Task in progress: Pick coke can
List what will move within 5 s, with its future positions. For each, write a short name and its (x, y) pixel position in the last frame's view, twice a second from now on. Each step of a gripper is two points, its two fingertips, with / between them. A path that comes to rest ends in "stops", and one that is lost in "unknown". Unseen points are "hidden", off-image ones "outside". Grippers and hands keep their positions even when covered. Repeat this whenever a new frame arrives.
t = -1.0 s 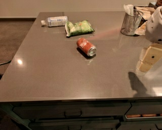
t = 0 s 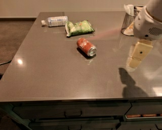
red coke can: (86, 47) (86, 47) (86, 47) (86, 47) (86, 47) (86, 47) (86, 47) (87, 47) (86, 47) (87, 44) (87, 38)
robot gripper with tan fingers: (130, 70)/(124, 33) (113, 66)/(117, 33) (100, 59)/(114, 32) (89, 55)/(111, 33) (79, 54)/(107, 36) (75, 55)/(102, 39) (74, 54)/(99, 39) (75, 53)/(96, 40) (80, 52)/(92, 43) (81, 48)/(92, 41) (82, 42)/(92, 34)

